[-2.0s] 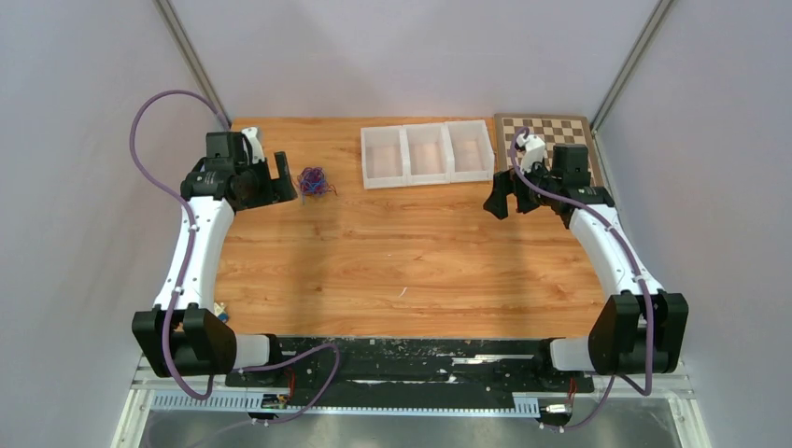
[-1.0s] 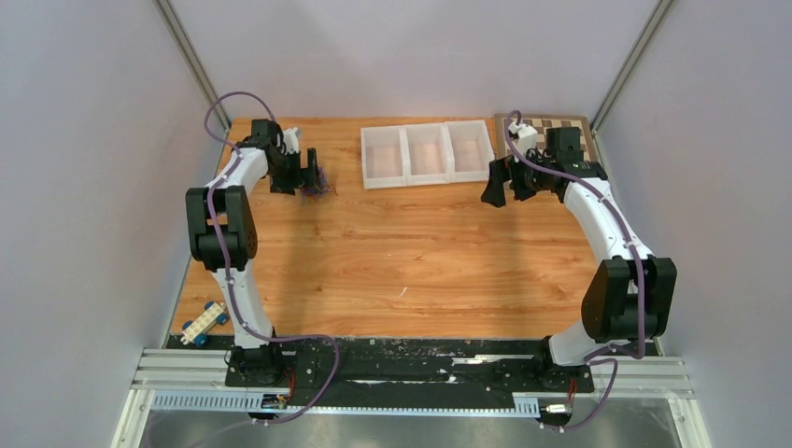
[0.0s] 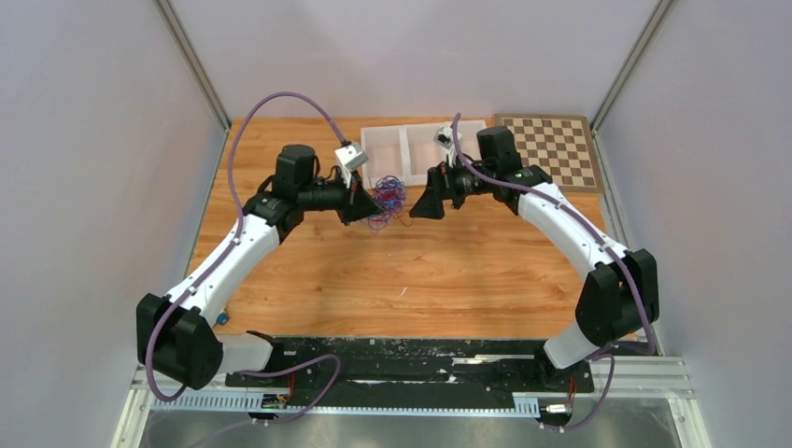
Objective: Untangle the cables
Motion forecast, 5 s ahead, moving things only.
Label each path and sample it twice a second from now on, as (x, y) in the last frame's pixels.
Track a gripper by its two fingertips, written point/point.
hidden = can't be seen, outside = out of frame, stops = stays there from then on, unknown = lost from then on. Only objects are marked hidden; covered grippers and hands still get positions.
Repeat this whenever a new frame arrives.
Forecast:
tangled multicolored cable bundle: (389, 200) (406, 210) (378, 221) (328, 240) (352, 228) (388, 211) (402, 203) (406, 202) (407, 215) (409, 229) (397, 230)
blue cable: (389, 200) (409, 206) (434, 207) (365, 265) (375, 249) (415, 243) (427, 226) (424, 220) (419, 228) (418, 236) (446, 235)
red cable: (392, 205) (416, 212) (441, 212) (363, 269) (382, 252) (419, 245) (428, 227) (425, 220) (420, 228) (420, 236) (445, 236)
dark purple cable: (389, 200) (406, 210) (378, 221) (328, 240) (352, 228) (388, 211) (402, 203) (406, 202) (407, 215) (409, 229) (397, 230)
dark purple cable: (389, 200) (406, 210) (378, 221) (328, 240) (352, 228) (388, 211) (402, 203) (406, 202) (407, 215) (409, 229) (397, 230)
robot's left gripper: (382, 209)/(382, 209) (402, 220)/(402, 220) (366, 227)/(366, 227) (320, 247)/(320, 247) (331, 239)/(331, 239) (384, 214)/(384, 214) (382, 217)/(384, 220) (379, 210)/(386, 218) (386, 187)/(394, 197) (400, 213)/(405, 220) (384, 211)/(384, 211)
robot's right gripper: (411, 212)/(427, 198) (425, 200)/(425, 199) (499, 195)/(500, 194) (577, 206)/(578, 206) (537, 201)/(561, 193) (423, 231)/(432, 207) (412, 209)/(412, 209) (417, 201)/(417, 201) (411, 216)/(411, 215) (416, 222)/(416, 221) (444, 217)/(444, 217)

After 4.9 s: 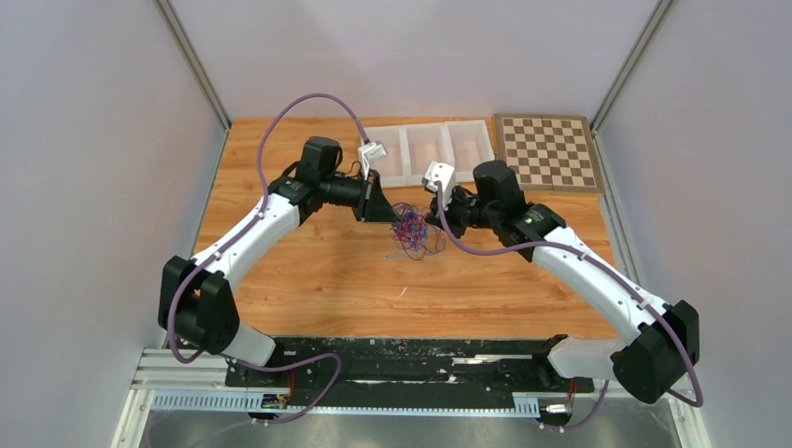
tangled multicolored cable bundle: (413, 230) (351, 230) (289, 230) (315, 243) (342, 256) (359, 265) stops
blue cable: (426, 235) (504, 236) (583, 238) (536, 233) (488, 229) (454, 228) (447, 233) (439, 237) (436, 238) (436, 217) (405, 154)
red cable: (428, 236) (493, 235) (557, 233) (508, 235) (458, 236) (426, 240) (426, 247) (426, 253) (429, 257) (435, 250) (448, 238)
dark purple cable: (413, 230) (351, 230) (289, 230) (315, 243) (342, 256) (359, 265) stops
dark purple cable: (413, 230) (351, 230) (289, 230) (315, 243) (342, 256) (359, 265) stops
robot's left gripper: (400, 220)/(400, 220) (322, 206)/(322, 206) (276, 229)/(276, 229) (319, 225)/(329, 229) (393, 195)/(400, 215) (442, 200)/(443, 220) (448, 211)/(448, 211) (438, 209)/(438, 209) (436, 205)/(436, 205) (435, 204)/(435, 204) (372, 117)/(372, 117)
robot's right gripper: (426, 220)/(426, 219) (528, 215)/(529, 214) (578, 220)/(579, 220) (514, 194)/(514, 193) (468, 210)/(468, 209) (450, 214)/(450, 212) (458, 226)/(463, 208) (488, 226)/(506, 201) (451, 239)/(463, 232) (437, 237)/(443, 234) (478, 227)/(479, 227)

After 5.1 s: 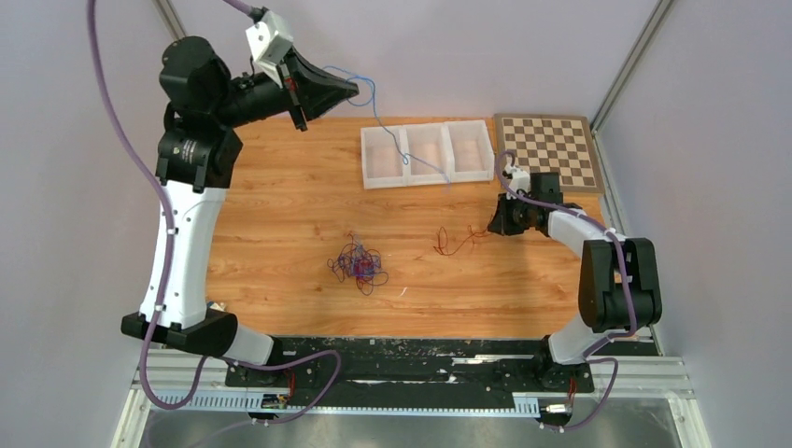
blue cable: (387, 127) (381, 109) (395, 116) (395, 131) (393, 146) (393, 159) (392, 162) (380, 162) stops
red cable: (459, 240) (471, 209) (478, 165) (484, 142) (486, 136) (489, 132) (474, 136) (484, 130) (476, 139) (467, 148) (463, 149)
robot's left gripper: (359, 88)/(359, 88) (367, 70)/(367, 70) (379, 82)/(379, 82) (383, 107)/(383, 107) (381, 132)/(381, 132) (398, 156)/(398, 156) (393, 160)/(393, 160) (369, 143)/(385, 158) (363, 116)/(385, 133) (349, 135)/(371, 145) (320, 174)/(343, 180)
robot's right gripper: (487, 229)/(487, 229) (490, 177)/(491, 177) (494, 124)/(494, 124) (495, 104)/(496, 103) (497, 97)/(498, 97) (496, 92)/(497, 92) (496, 92)/(497, 92) (489, 90)/(490, 89) (481, 99)/(482, 99) (466, 125)/(467, 124) (460, 139)/(481, 124)

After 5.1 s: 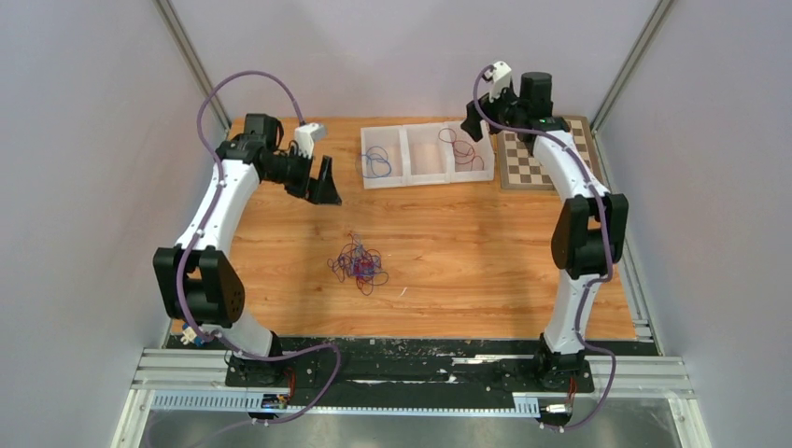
tangled multicolored cable bundle: (359, 265) (359, 265) (373, 260) (395, 252) (435, 237) (456, 233) (475, 242) (487, 246) stops
dark purple cable: (359, 265) (359, 265) (363, 255) (369, 241) (354, 205) (326, 178) (254, 154) (288, 117) (375, 89) (410, 75) (422, 102)
dark purple cable: (359, 265) (359, 265) (373, 260) (395, 252) (435, 237) (456, 233) (475, 242) (487, 246) stops
robot's left gripper: (320, 193)/(341, 202) (336, 251)/(348, 254) (349, 248)/(351, 248) (344, 240)/(344, 240) (300, 172)/(300, 172) (240, 115)/(240, 115) (198, 94)/(198, 94) (255, 70)/(255, 70) (372, 37)/(372, 37) (394, 20)/(394, 20) (413, 50)/(413, 50)
robot's right gripper: (462, 127)/(486, 109) (402, 229)/(411, 211) (369, 261)/(378, 253) (412, 254)/(413, 254) (506, 232)/(507, 231) (541, 248)/(542, 248) (565, 251)/(566, 251) (530, 235)/(530, 234) (518, 211)/(518, 211) stops

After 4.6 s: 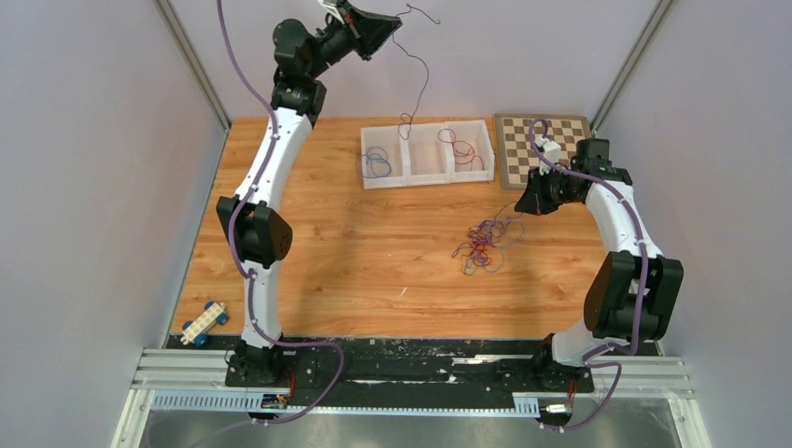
tangled multicolored cable bundle: (485, 244) (485, 244) (485, 244) (485, 244) (485, 244) (485, 244) (485, 244) (485, 244) (485, 244) (483, 241) (466, 216)
dark purple cable: (415, 73) (424, 110) (411, 107) (414, 126) (423, 144) (424, 153) stops
dark purple cable: (485, 244) (485, 244) (485, 244) (485, 244) (485, 244) (485, 244) (485, 244) (485, 244) (485, 244) (472, 233) (413, 176)
robot's left gripper: (401, 20)/(401, 20) (414, 58)/(414, 58) (397, 48)/(397, 48) (400, 98)/(400, 98) (416, 121)/(416, 121) (419, 136)/(419, 136) (419, 150)/(433, 156) (414, 154)/(425, 172) (452, 246)/(460, 262) (448, 247)/(448, 247) (358, 128)/(358, 128)
robot's right gripper: (515, 208)/(516, 208) (516, 209)/(516, 209) (516, 210)/(517, 209) (516, 210)/(517, 210) (517, 212)/(517, 211) (517, 212)/(517, 212) (515, 212)/(515, 211) (506, 209)/(506, 208) (512, 220)/(513, 220) (523, 235)/(524, 234) (555, 240)/(556, 240)

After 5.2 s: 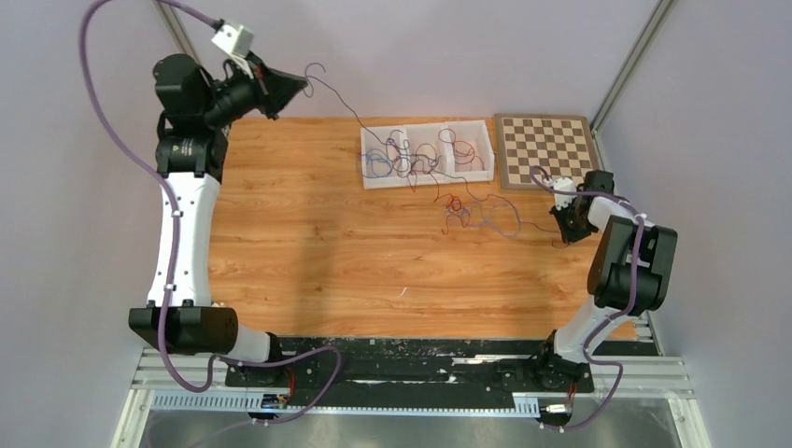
tangled multicolored cable bundle: (453, 196) (420, 173) (402, 177) (393, 199) (385, 216) (380, 222) (375, 223) (384, 225) (386, 226) (429, 227) (493, 229)
dark purple cable: (372, 134) (326, 82) (316, 99) (308, 136) (305, 173) (313, 212) (321, 229) (340, 231) (344, 228) (304, 195) (246, 149)
robot's left gripper: (309, 81)/(309, 81) (228, 5)/(228, 5) outside (186, 28)/(186, 28) (276, 95)/(276, 95) (294, 174)/(294, 174) (304, 212)/(304, 212) (319, 226)/(338, 233) (333, 229)/(346, 232) (282, 195)/(282, 195) (240, 152)/(240, 152)
robot's right gripper: (564, 240)/(565, 240) (572, 242)/(573, 242) (582, 243)/(583, 243) (558, 225)/(558, 224) (499, 190)/(499, 190) (478, 202)/(479, 201) (454, 243)/(465, 226) (412, 218)/(426, 196) (393, 234)/(407, 213) (454, 222)/(454, 221) (500, 230)/(500, 230)

